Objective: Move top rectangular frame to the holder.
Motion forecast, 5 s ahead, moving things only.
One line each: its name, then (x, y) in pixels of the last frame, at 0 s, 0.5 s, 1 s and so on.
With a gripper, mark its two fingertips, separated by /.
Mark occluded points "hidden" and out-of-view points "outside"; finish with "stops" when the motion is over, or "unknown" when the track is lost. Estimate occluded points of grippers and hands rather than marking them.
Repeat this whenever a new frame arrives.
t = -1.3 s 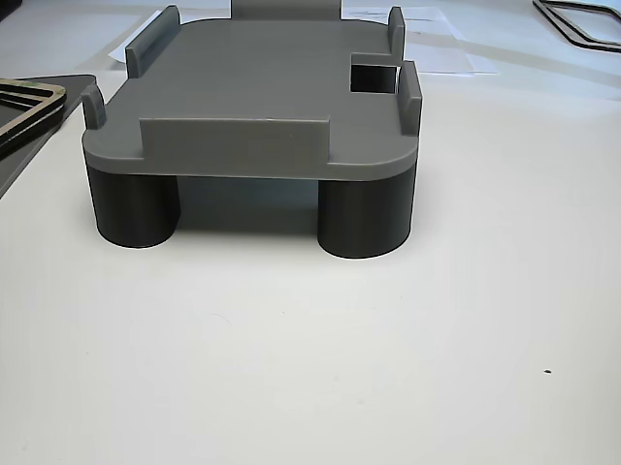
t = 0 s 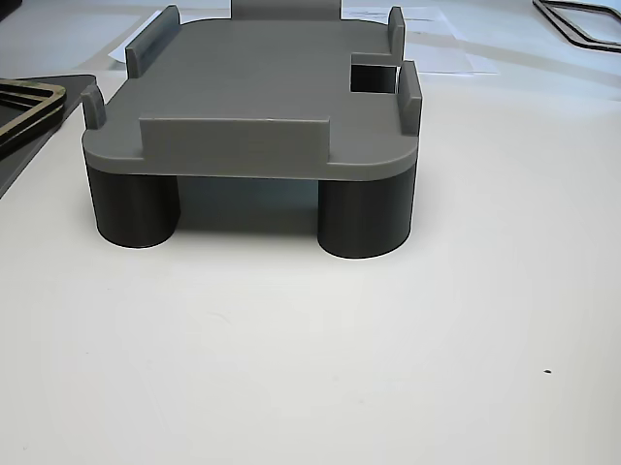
black rectangular frame with tan tape: (19, 108) (19, 108) (19, 108) (19, 108) (19, 108) (19, 108) (19, 108) hidden hidden hidden (285, 4)

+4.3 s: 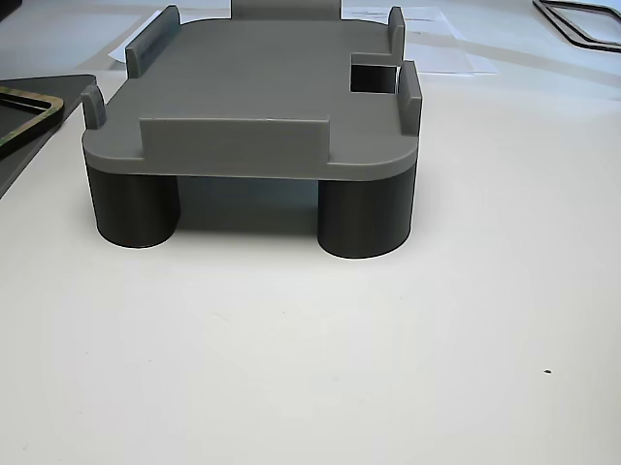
black rectangular frame with tan tape: hidden hidden (284, 6) (277, 18) (271, 30) (265, 42) (263, 55) (262, 68) (262, 77) stops
black robot gripper: outside outside (135, 60)/(156, 50) (126, 72)/(148, 63) (118, 82)/(141, 73) (111, 91)/(134, 81) outside outside outside outside outside

